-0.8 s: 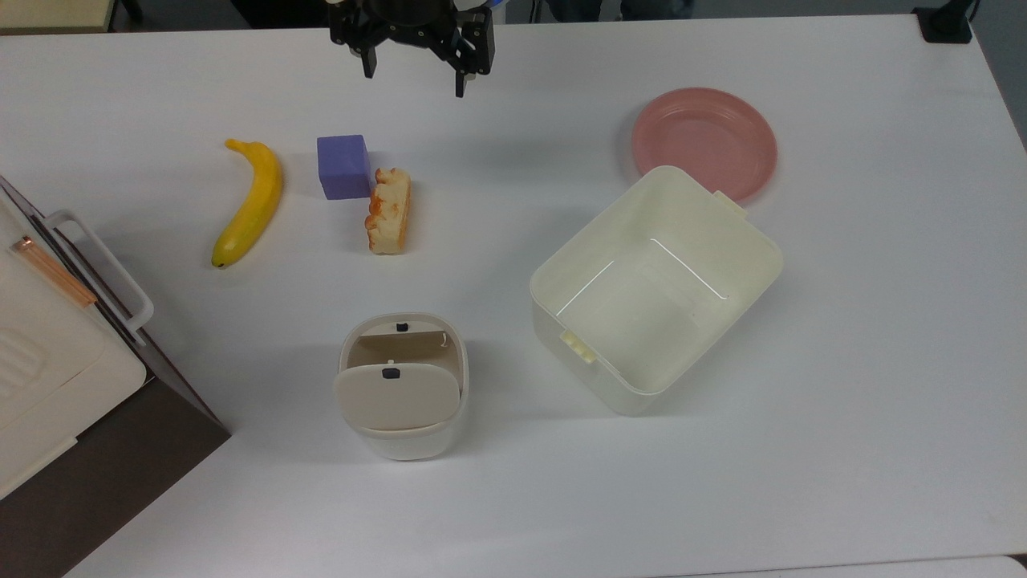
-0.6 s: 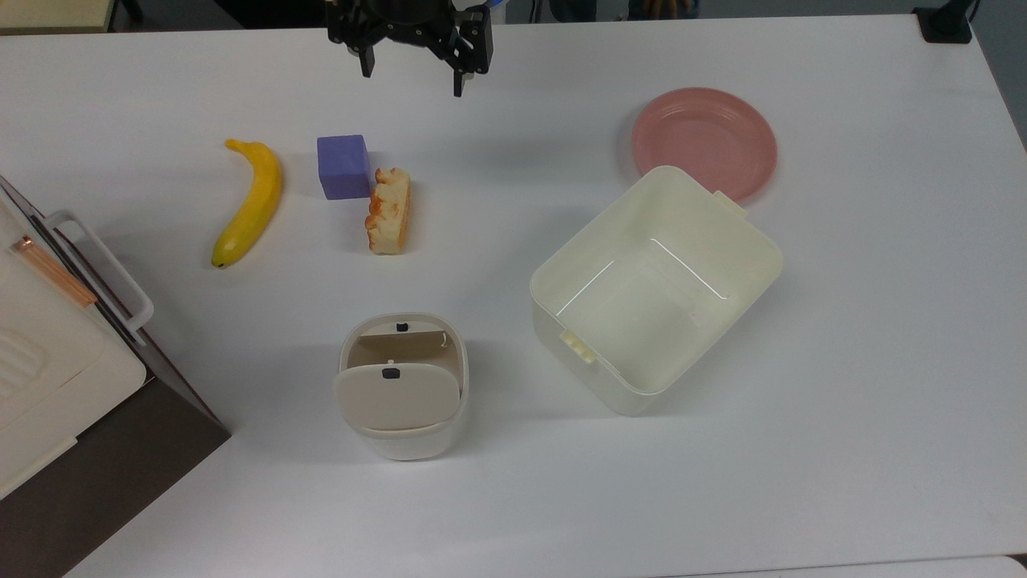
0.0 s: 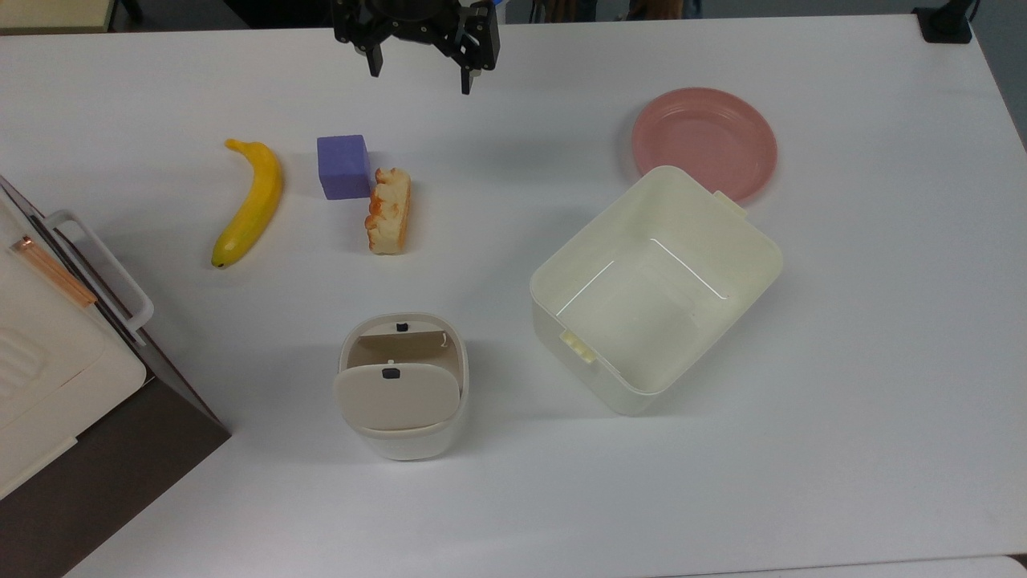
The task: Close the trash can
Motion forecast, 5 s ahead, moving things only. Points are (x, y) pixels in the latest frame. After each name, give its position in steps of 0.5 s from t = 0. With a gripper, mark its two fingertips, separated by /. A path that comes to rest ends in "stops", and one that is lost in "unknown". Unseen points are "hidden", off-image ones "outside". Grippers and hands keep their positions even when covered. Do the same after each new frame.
white trash can lid: (398, 397) (398, 397) (398, 397) (398, 397) (398, 397) (398, 397) (398, 397) (398, 386) (400, 375) stops
gripper: (382, 73)/(464, 89) (384, 74)/(463, 89) (401, 82)/(458, 90) (423, 92)/(432, 93) (425, 143)/(426, 143) (411, 283)/(411, 283) (376, 354)/(377, 354) (384, 388)/(385, 388) (396, 346)/(396, 346) (400, 350)/(401, 350) (390, 308)/(392, 308)

